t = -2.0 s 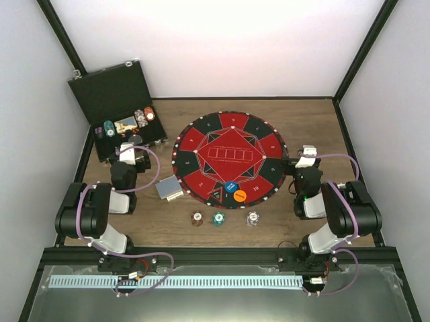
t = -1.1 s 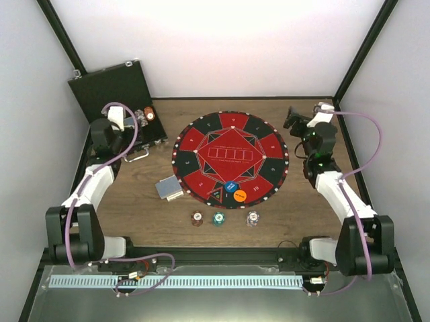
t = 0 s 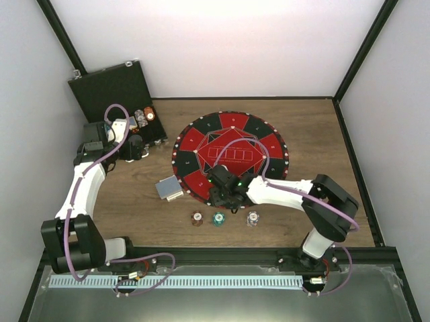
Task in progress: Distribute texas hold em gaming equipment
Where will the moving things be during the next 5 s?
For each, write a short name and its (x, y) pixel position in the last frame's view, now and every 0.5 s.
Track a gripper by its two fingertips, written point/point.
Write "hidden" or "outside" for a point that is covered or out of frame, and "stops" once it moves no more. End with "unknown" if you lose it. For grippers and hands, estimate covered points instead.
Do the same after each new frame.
robot's right gripper: (212, 197)/(224, 193) (212, 198)/(220, 195) (204, 187)/(211, 185) (195, 168)/(201, 165) (199, 166)/(215, 160) (225, 193)/(241, 186) (226, 193)/(239, 187) (227, 185)/(235, 182) (227, 154)/(233, 152) (228, 134)/(234, 132) (226, 152)/(240, 146)

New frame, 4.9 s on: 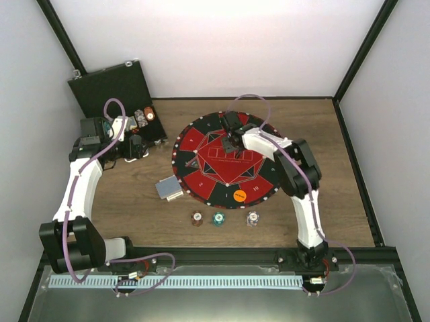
robot's right gripper: (227, 146)/(241, 141) (229, 187)/(240, 182) (230, 195)/(240, 191) (234, 197)/(242, 195) (243, 193)/(250, 191) (230, 200)/(239, 196) (234, 199)/(241, 196) (244, 194)/(250, 192) (247, 192)/(254, 190) (204, 186)/(225, 178) (187, 218)/(203, 206)

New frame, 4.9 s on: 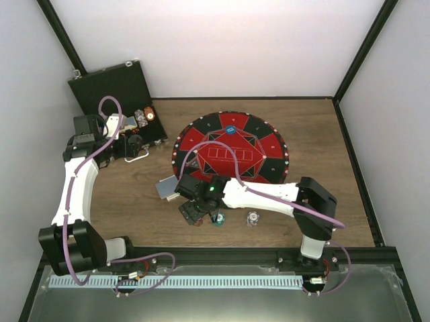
brown poker chip: (197, 217) hidden hidden hidden hidden hidden hidden hidden hidden (204, 168) (204, 168)
robot's right gripper: (186, 216)/(204, 203) (189, 220)/(203, 210) (191, 218)/(199, 212) (191, 218)/(199, 212) (194, 194)/(203, 189) (204, 171)/(212, 167) (201, 170)/(209, 166) (198, 168)/(206, 165) (193, 170)/(209, 163) (187, 213)/(203, 200) (189, 220)/(203, 209)

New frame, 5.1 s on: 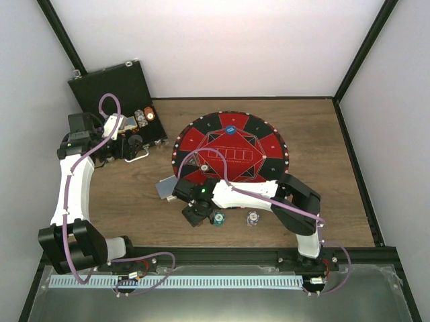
robot's right gripper: (190, 220)/(202, 211) (191, 219)/(199, 213) (188, 215)/(196, 209) (201, 166)/(210, 162) (227, 139)/(235, 137) (226, 136)/(235, 134) (222, 135)/(237, 133) (200, 158)/(219, 150) (184, 217)/(202, 203) (189, 224)/(203, 213) (192, 222)/(200, 215)

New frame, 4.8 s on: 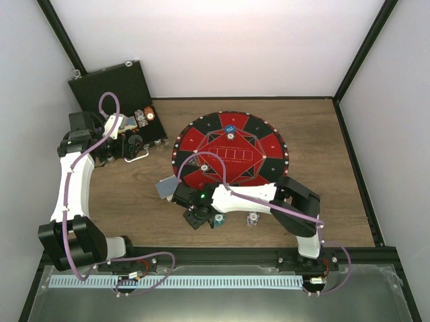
robot's right gripper: (192, 222)/(201, 215) (193, 222)/(201, 215) (201, 202)/(210, 196) (238, 185)/(247, 182) (237, 184)/(246, 181) (221, 185)/(240, 178) (207, 222)/(224, 210) (211, 222)/(225, 214) (213, 222)/(224, 215) stops

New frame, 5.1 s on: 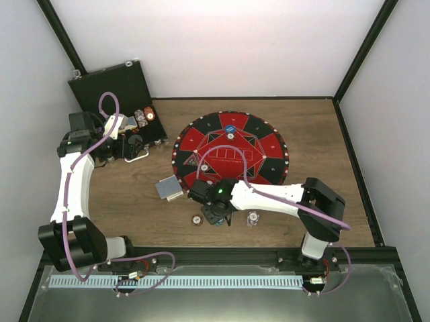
robot's right gripper: (212, 215)/(220, 209) (201, 184)/(210, 179) (196, 184)/(204, 180) (195, 180)/(203, 176) (192, 180)/(206, 173) (209, 217)/(227, 207) (208, 226)/(224, 216) (210, 224)/(224, 216) stops

